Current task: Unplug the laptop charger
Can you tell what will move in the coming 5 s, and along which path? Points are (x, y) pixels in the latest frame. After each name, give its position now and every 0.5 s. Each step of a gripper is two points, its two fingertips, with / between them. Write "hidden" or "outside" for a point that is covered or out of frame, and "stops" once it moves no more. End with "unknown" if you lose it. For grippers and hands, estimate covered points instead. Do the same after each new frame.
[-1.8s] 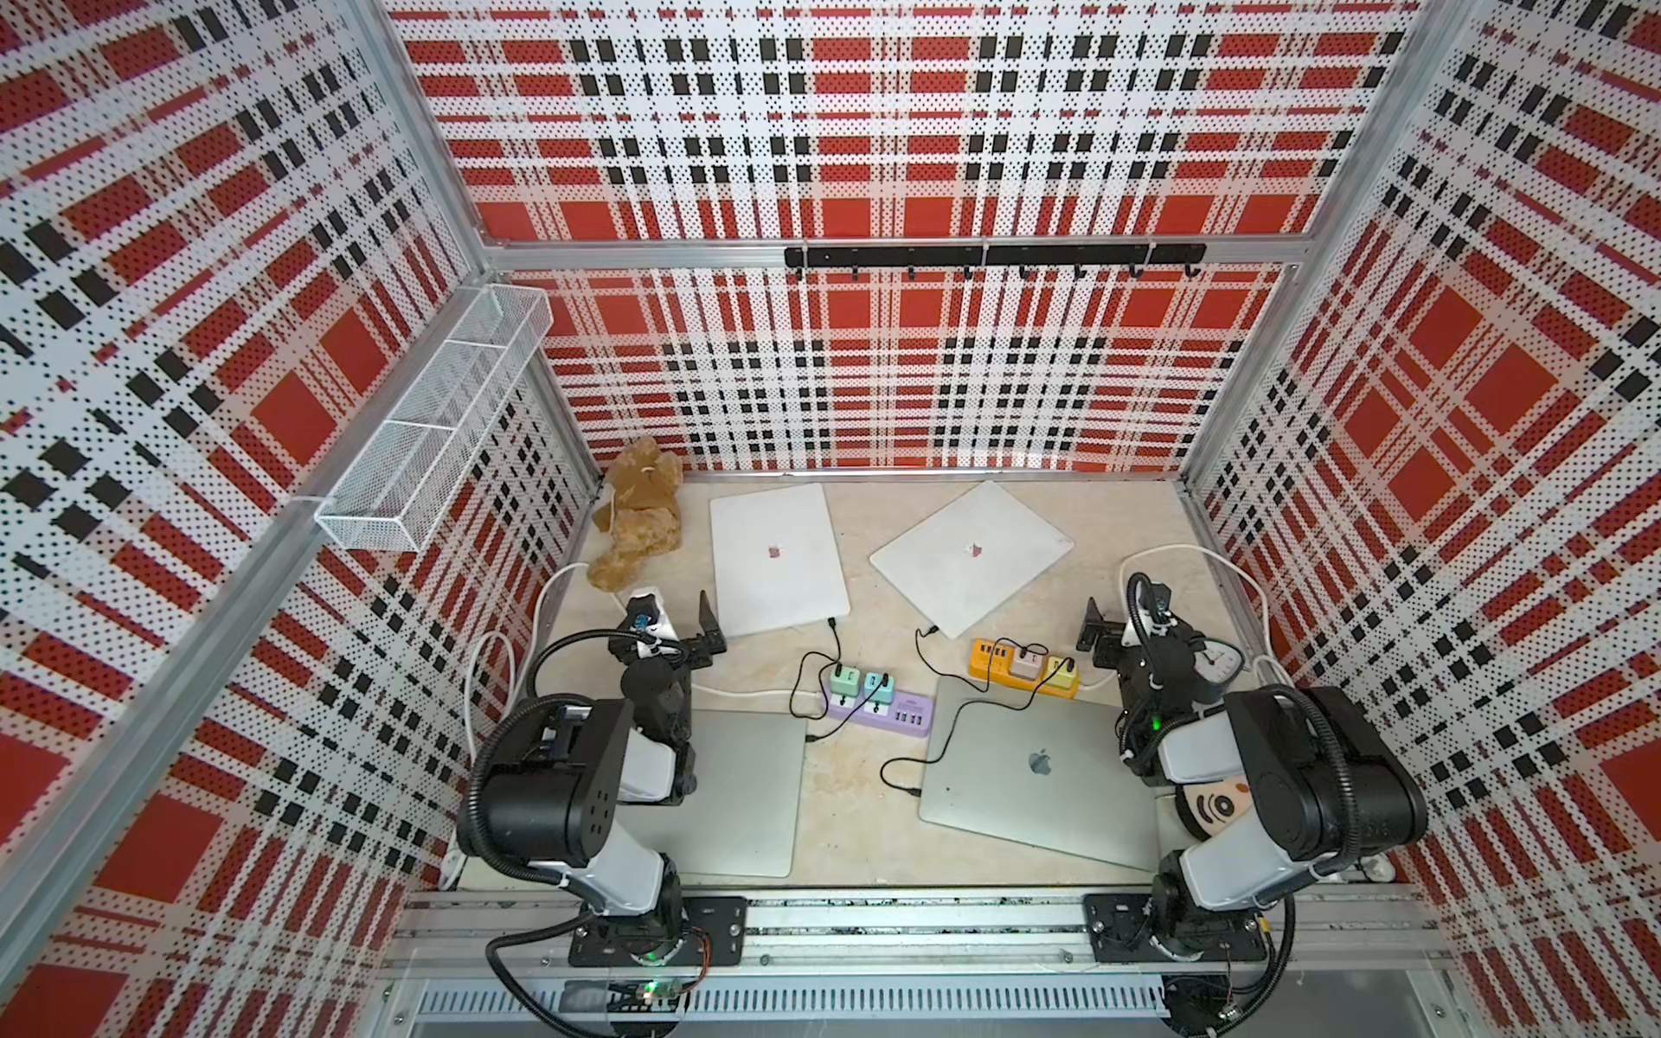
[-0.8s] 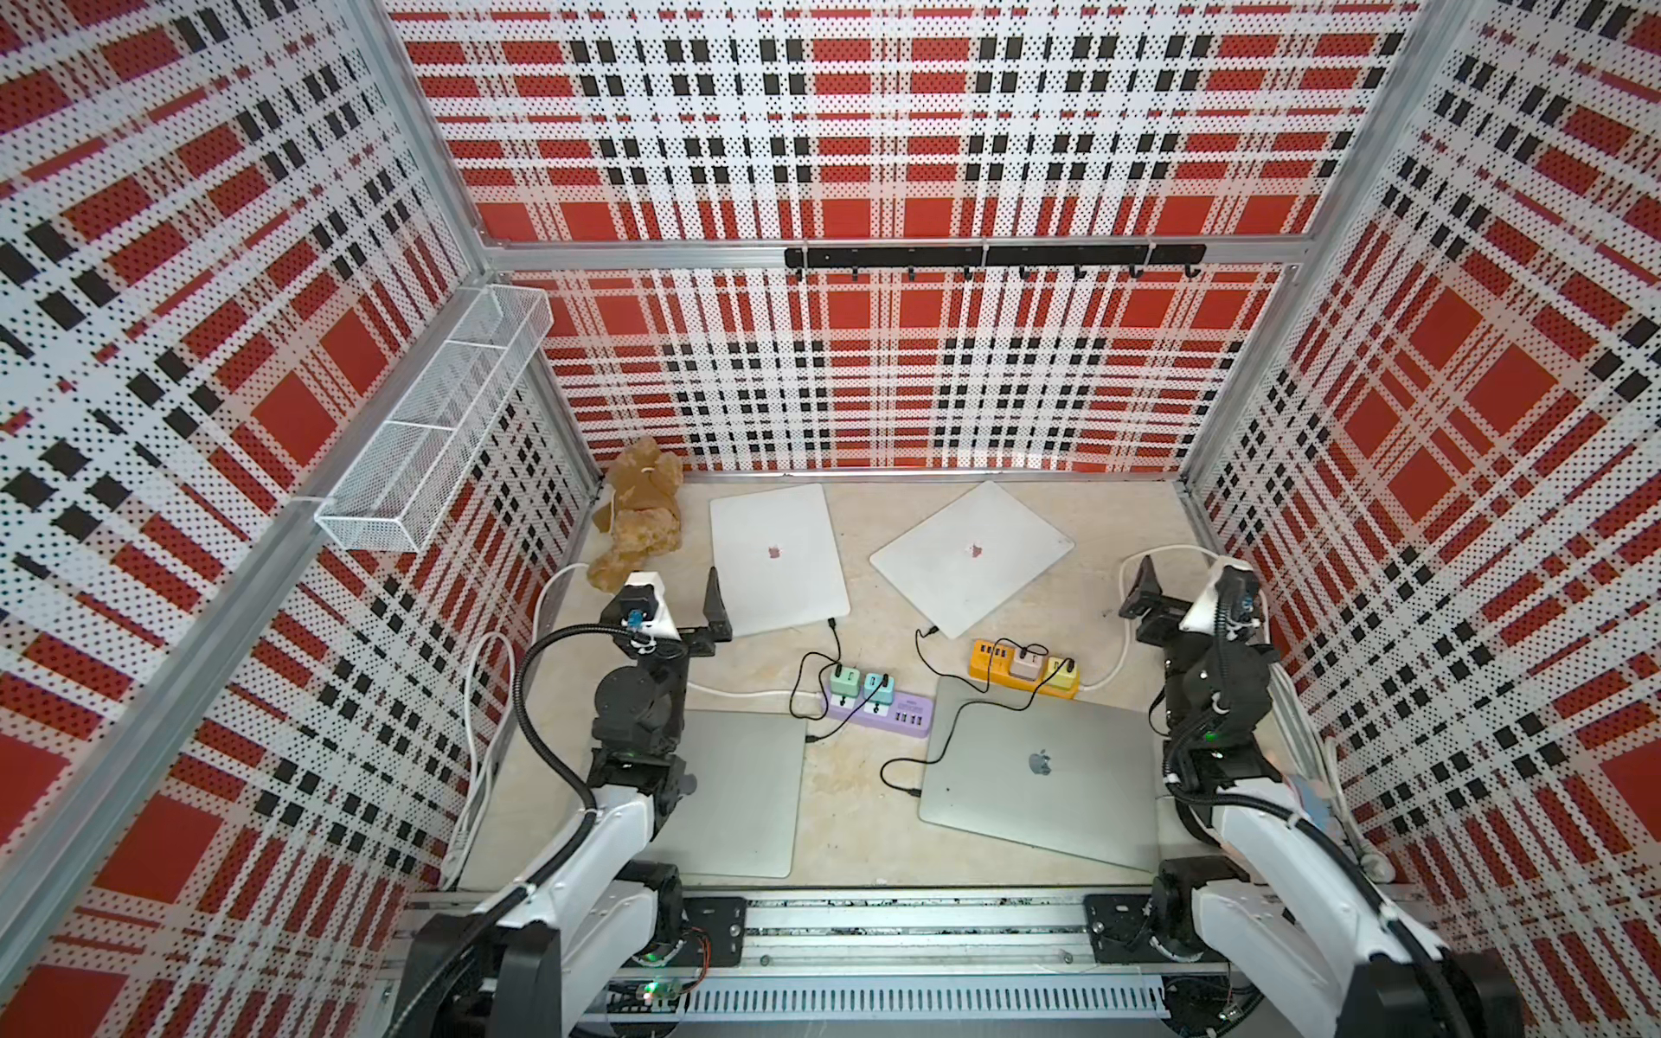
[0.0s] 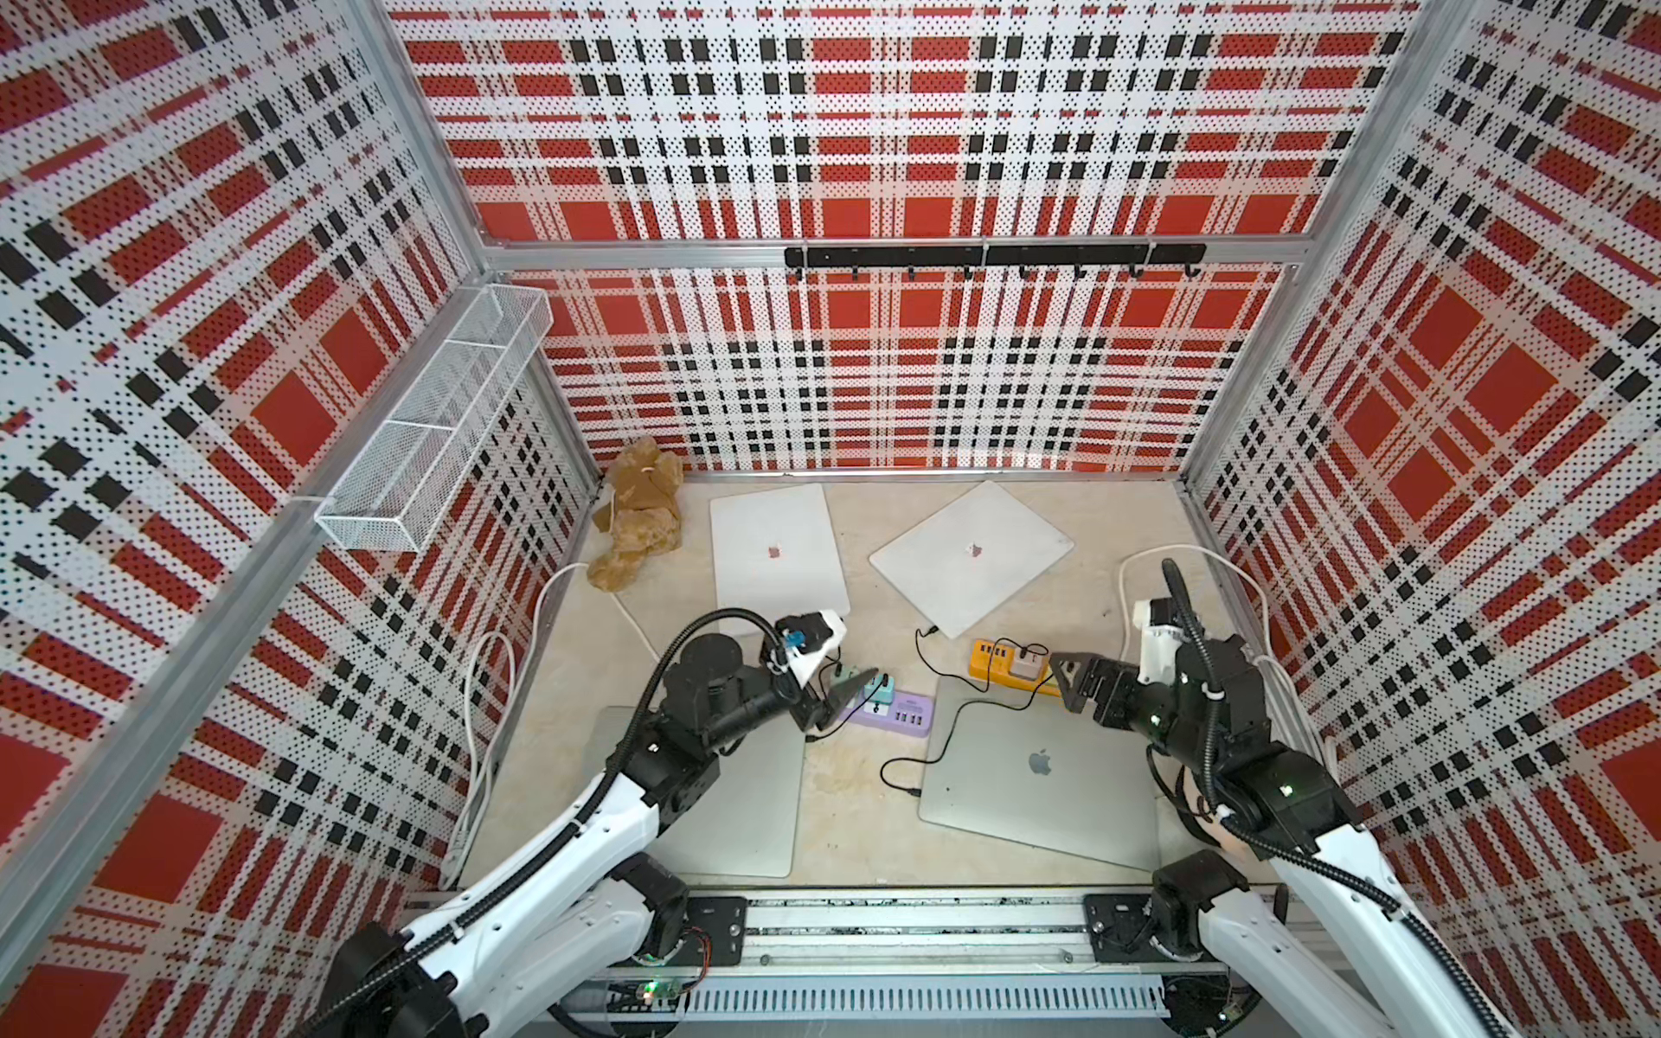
robot's left gripper: (840, 621)/(873, 669) (895, 716)/(906, 763) (898, 754)/(900, 793) (914, 782)/(912, 808) (923, 779)/(921, 800) (916, 778)/(914, 798) stops
robot's right gripper: (1052, 658)/(1106, 669) (1010, 747)/(1051, 755) (986, 786)/(1020, 792) (986, 799)/(1011, 804) stops

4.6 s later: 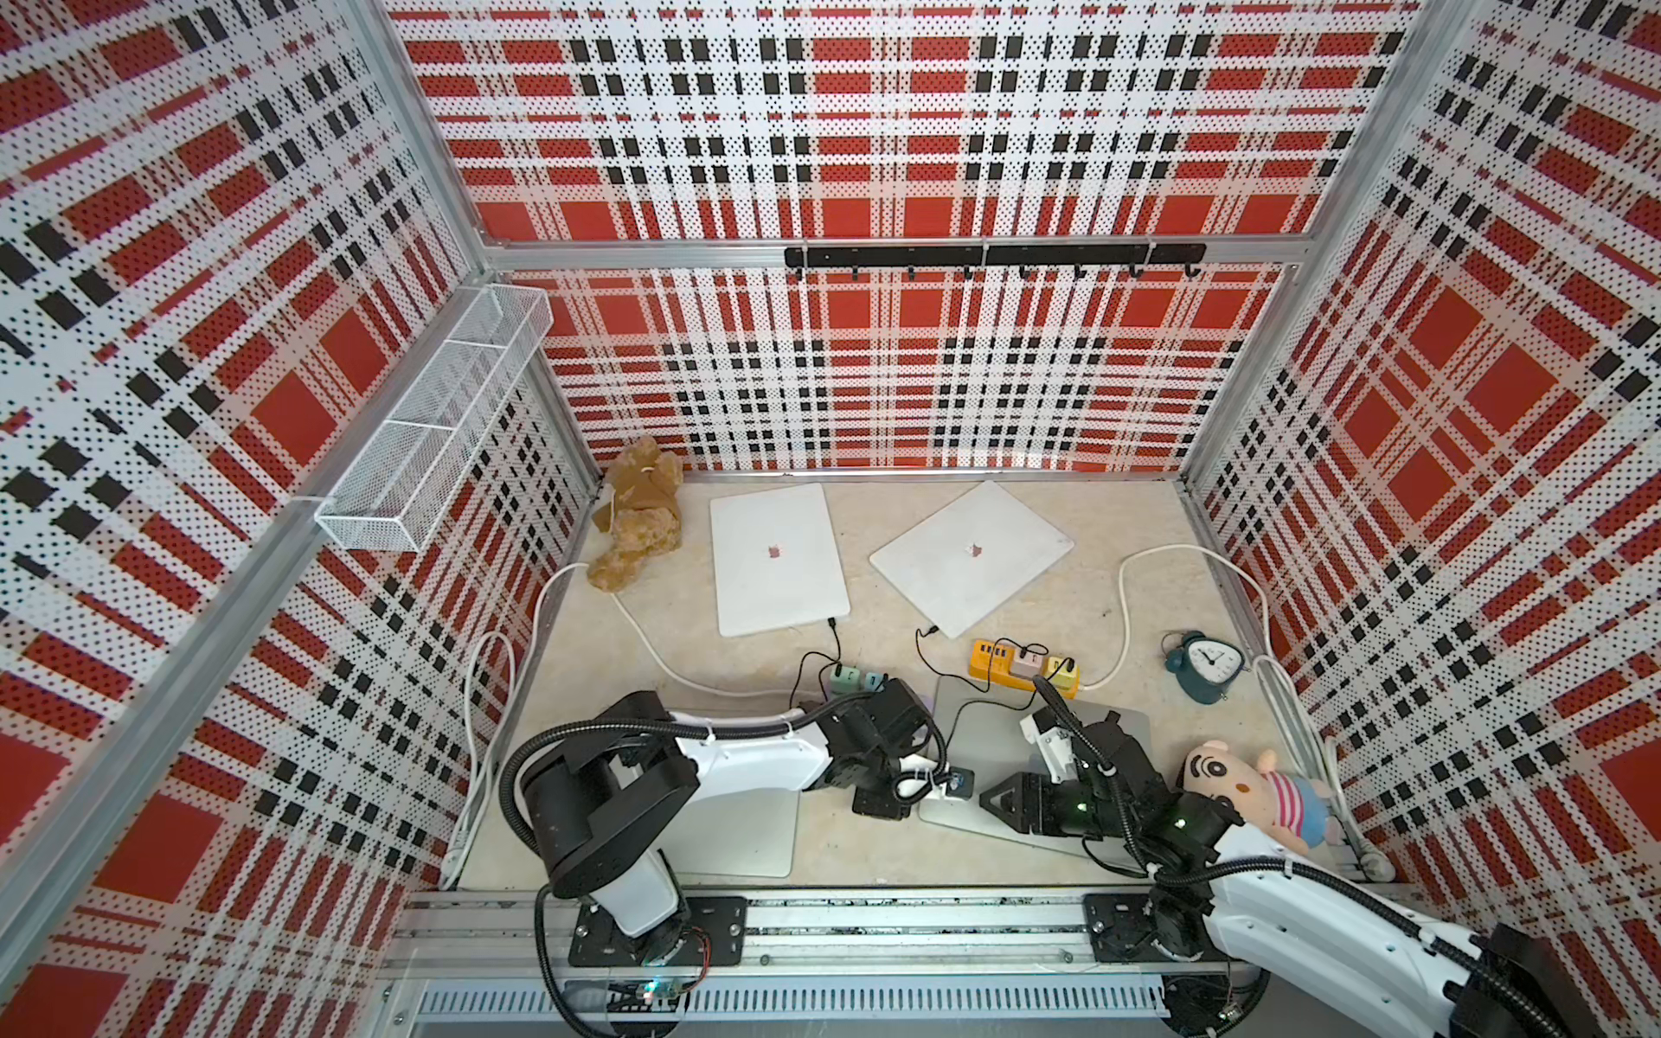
robot's left gripper: (914, 789)/(913, 796) (913, 788)/(911, 794) (912, 787)/(911, 794) (904, 778)/(902, 784) (910, 771)/(909, 778) (931, 756)/(931, 777) (979, 680)/(984, 687) (982, 629)/(984, 630) (991, 629)/(992, 630) (986, 645)/(987, 645) (983, 643)/(984, 643)
robot's right gripper: (982, 803)/(1003, 805) (983, 803)/(1004, 805) (983, 803)/(1004, 805) (983, 802)/(1005, 805) (992, 801)/(1015, 804) (1023, 755)/(1053, 759) (1057, 708)/(1099, 721) (1075, 668)/(1123, 686) (1057, 664)/(1107, 678) stops

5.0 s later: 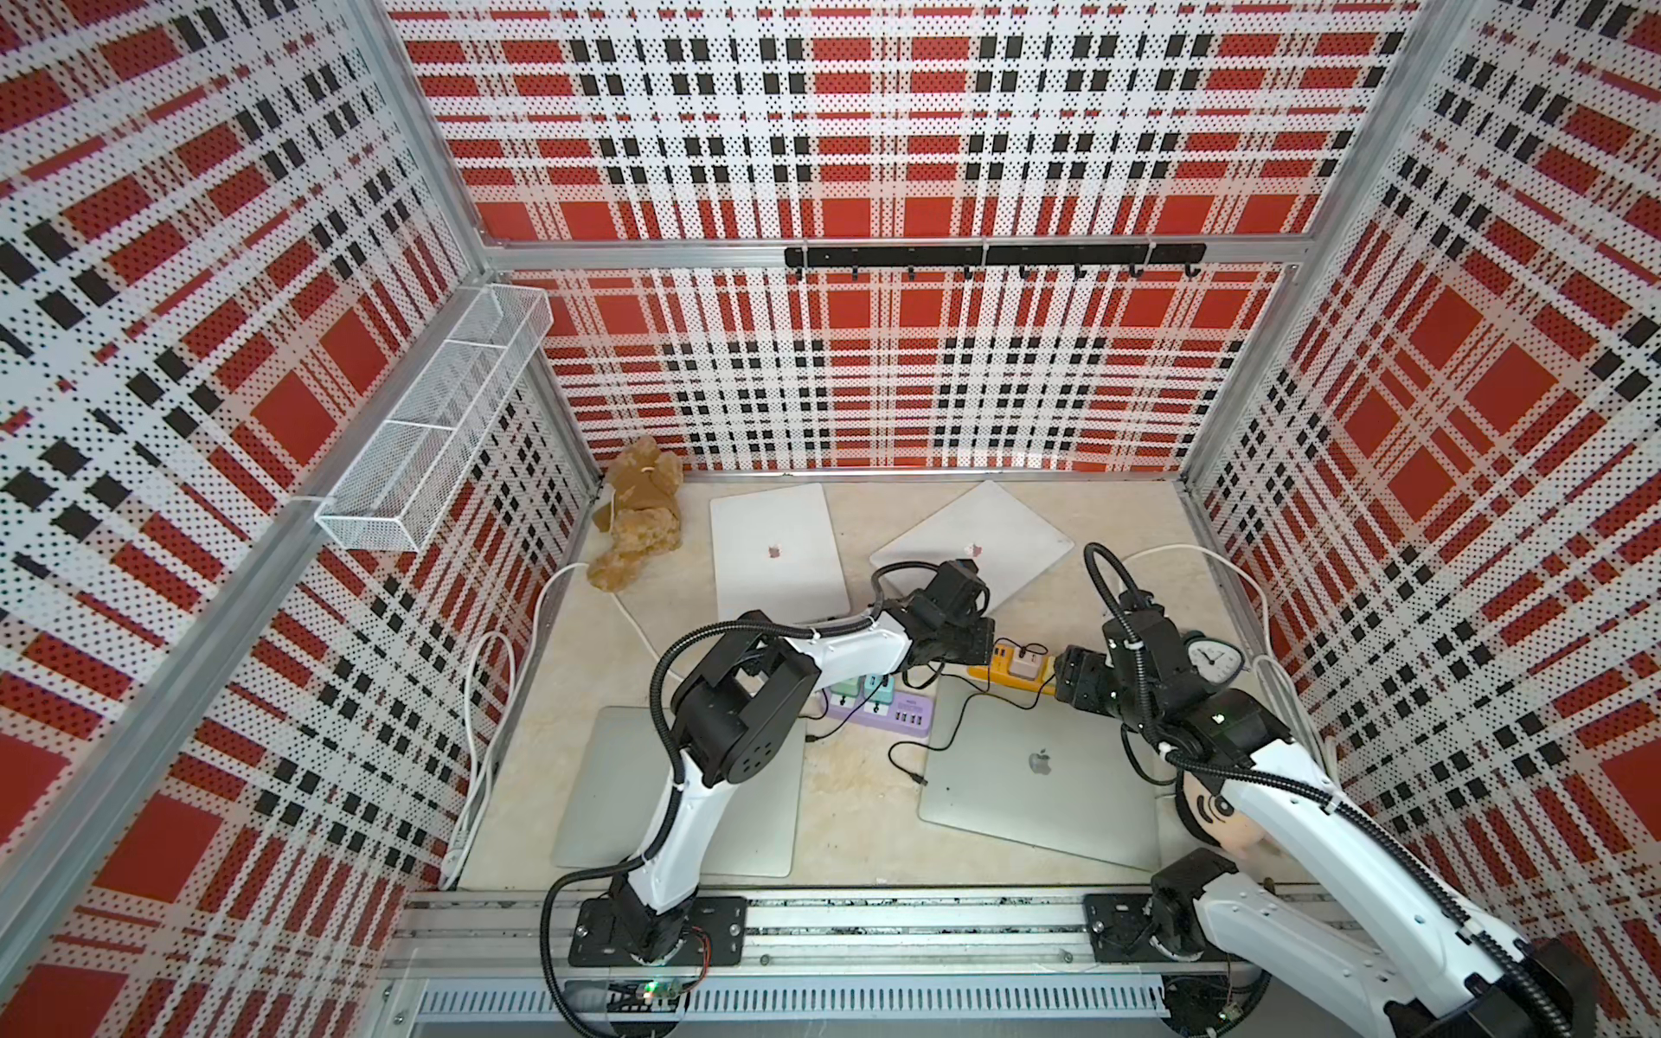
robot's right gripper: (1059, 662)/(1110, 674) (1050, 667)/(1098, 676) (1045, 666)/(1090, 673) (1045, 667)/(1088, 674) (1045, 663)/(1083, 669) stops

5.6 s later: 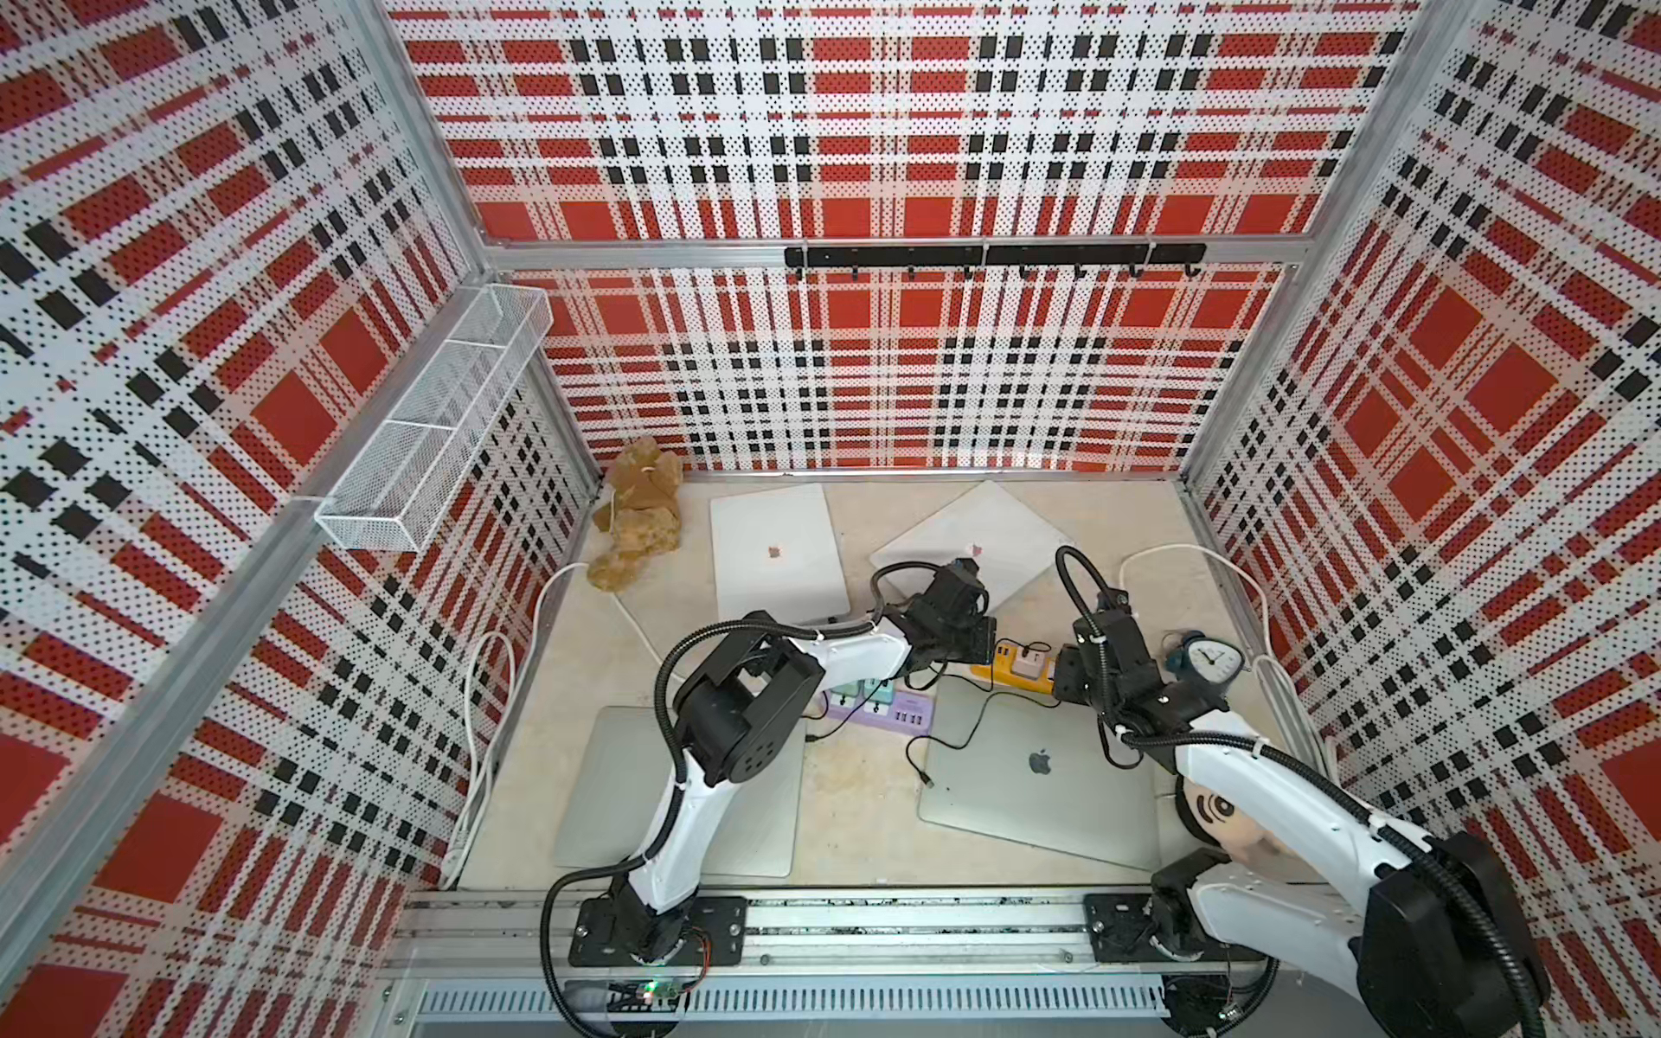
black cable of yellow charger: (978, 719) (975, 725) (969, 730) (958, 735) (935, 743) (918, 759) (926, 780) (921, 793) (906, 800) (893, 806) (880, 810)
robot's left gripper: (990, 644)/(992, 644) (990, 647)/(991, 647) (988, 639)/(989, 639) (927, 601)/(928, 601) (840, 579)/(841, 579) (778, 616)/(779, 616) (751, 629)/(752, 628) (729, 631)/(730, 630) (726, 635)/(727, 635) stops
robot's right gripper: (1059, 659)/(1088, 665) (1047, 669)/(1076, 673) (1040, 678)/(1070, 682) (1009, 683)/(1039, 681) (943, 695)/(970, 681) (894, 725)/(917, 703) (863, 763)/(880, 734) (856, 797)/(867, 766) (859, 817)/(867, 785) (853, 822)/(859, 789) (853, 838)/(856, 801)

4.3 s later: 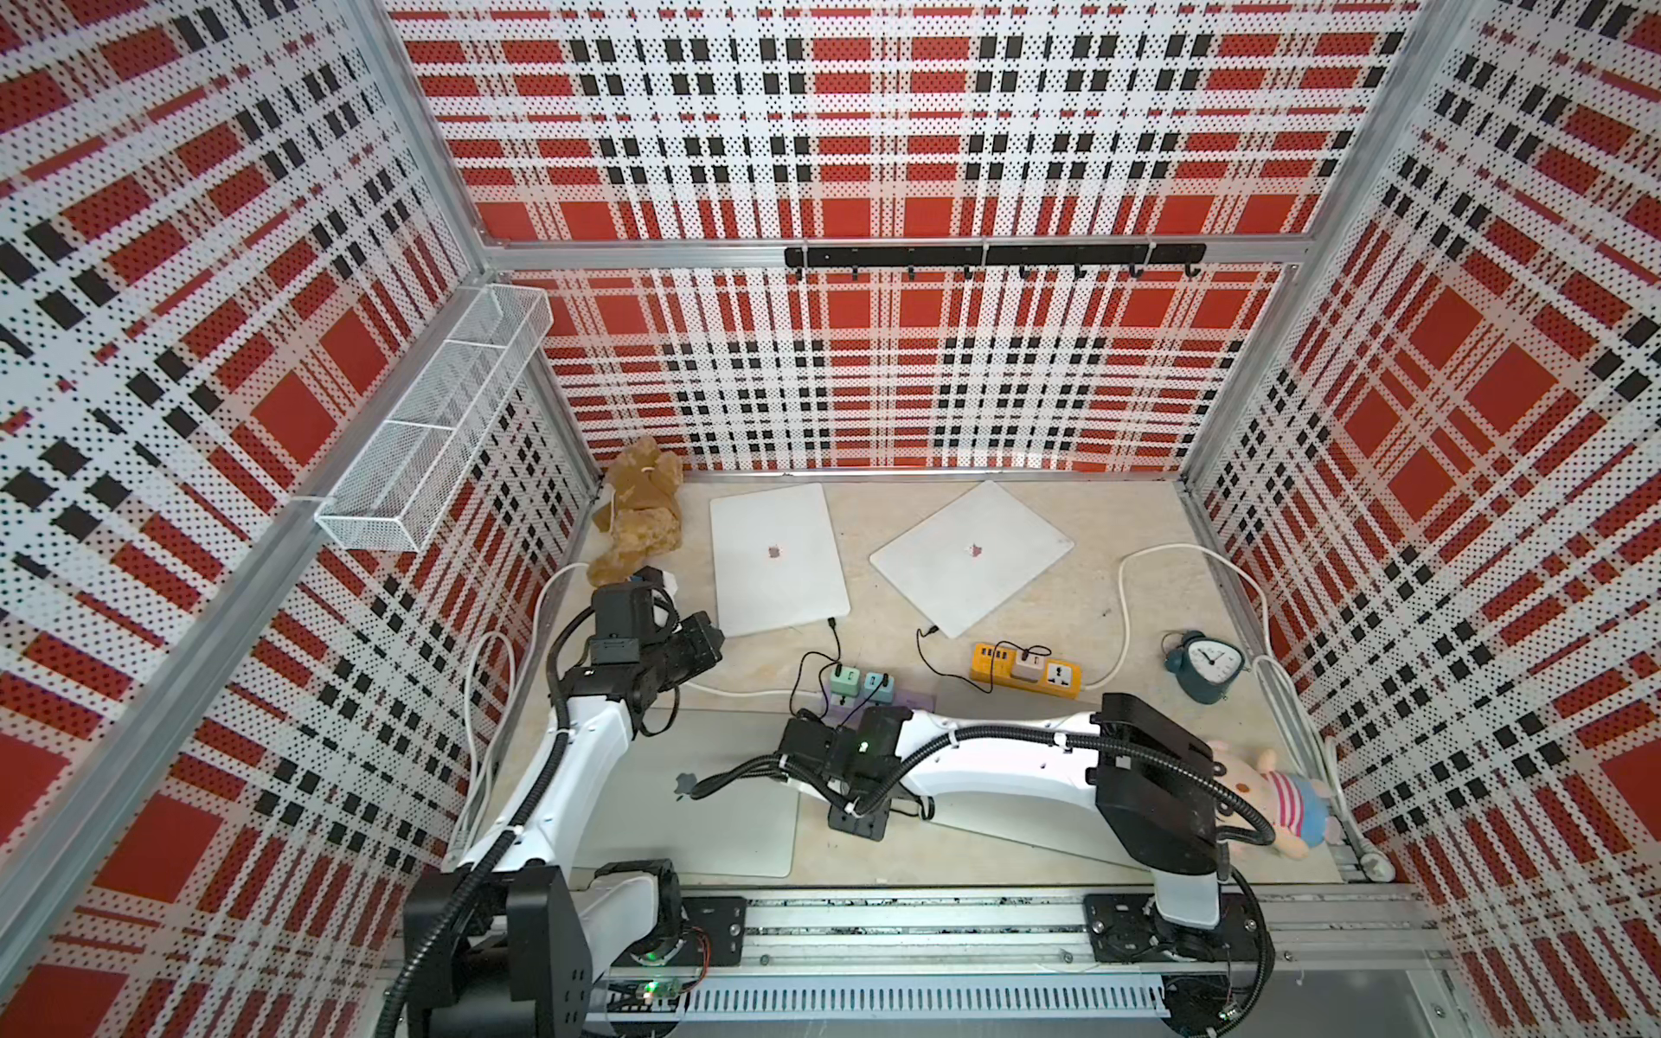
robot's left gripper: (719, 637)/(721, 637) (714, 639)/(715, 638) (714, 639)/(715, 639) (714, 640)/(715, 639) (715, 625)/(716, 625) (749, 608)/(753, 606) (841, 609)/(859, 608) (918, 601)/(940, 606) (927, 612)/(949, 622) (925, 624)/(941, 634) (927, 627)/(940, 636)
robot's right gripper: (855, 820)/(862, 787) (850, 825)/(854, 791) (853, 845)/(855, 804) (849, 848)/(853, 790) (838, 822)/(850, 754) (860, 765)/(893, 697) (981, 640)/(1052, 626) (1026, 587)/(1088, 604) (1017, 563)/(1064, 585) (1005, 564)/(1044, 584) (998, 562)/(1028, 580)

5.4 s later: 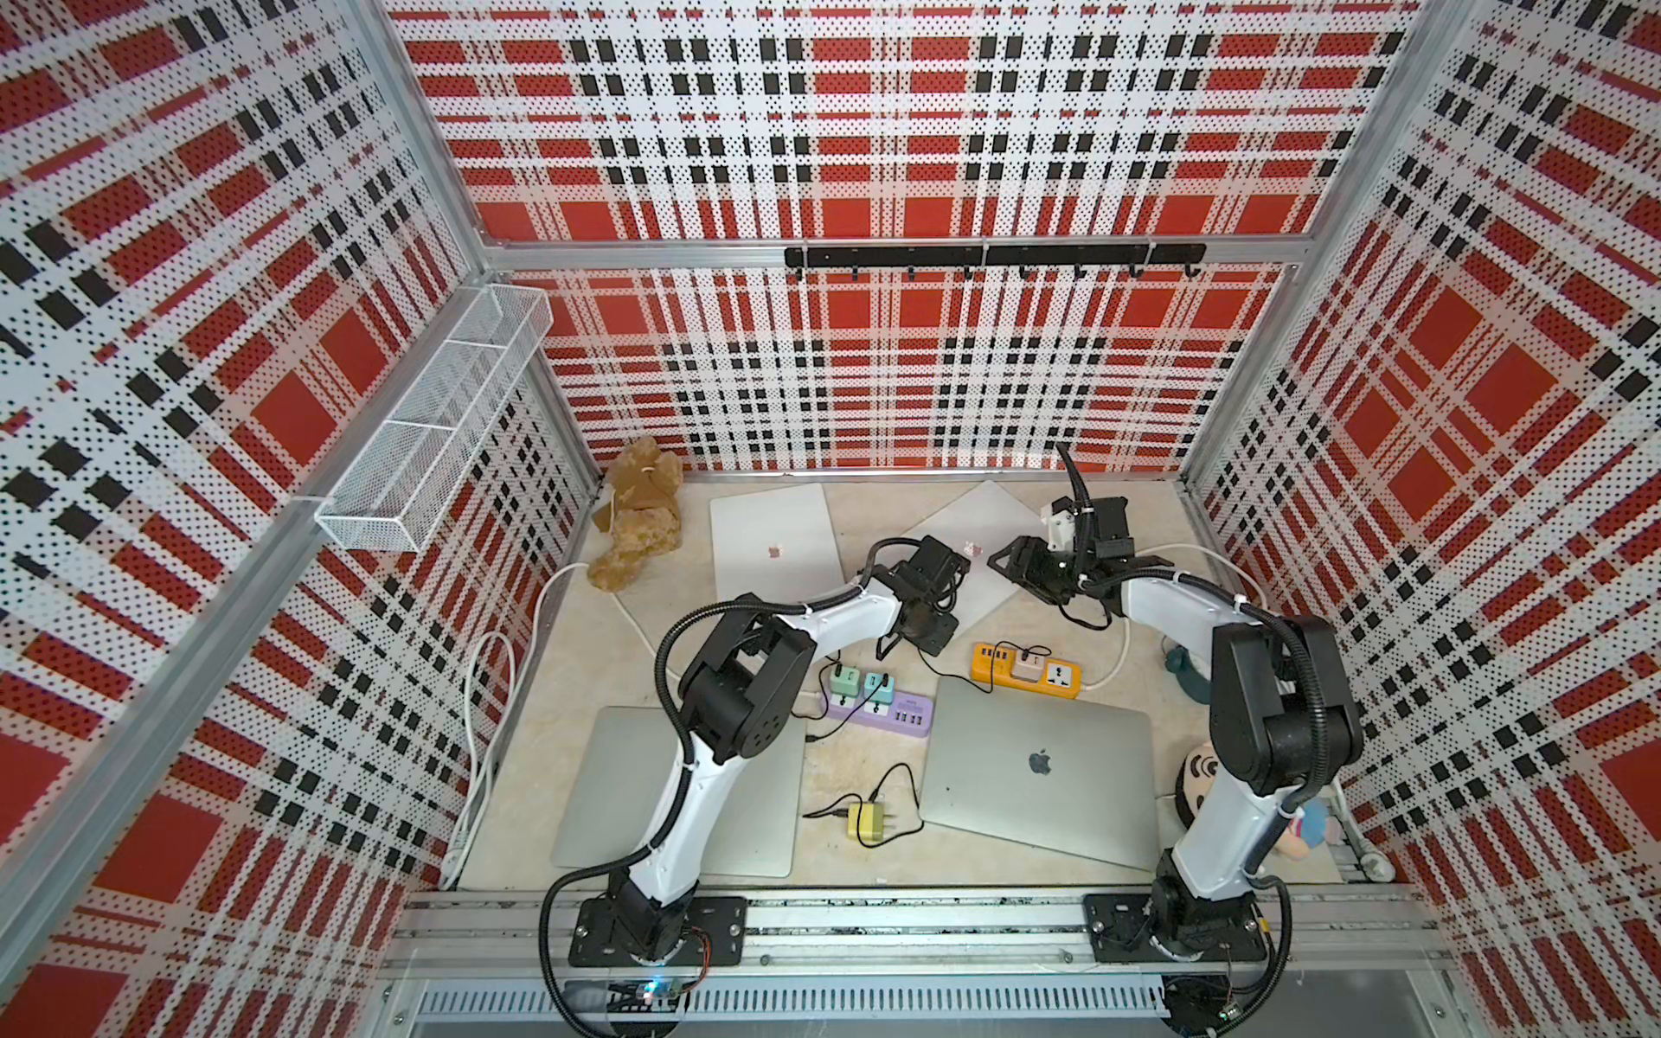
robot's right gripper: (991, 560)/(1014, 575) (983, 568)/(1002, 582) (982, 578)/(991, 586) stops

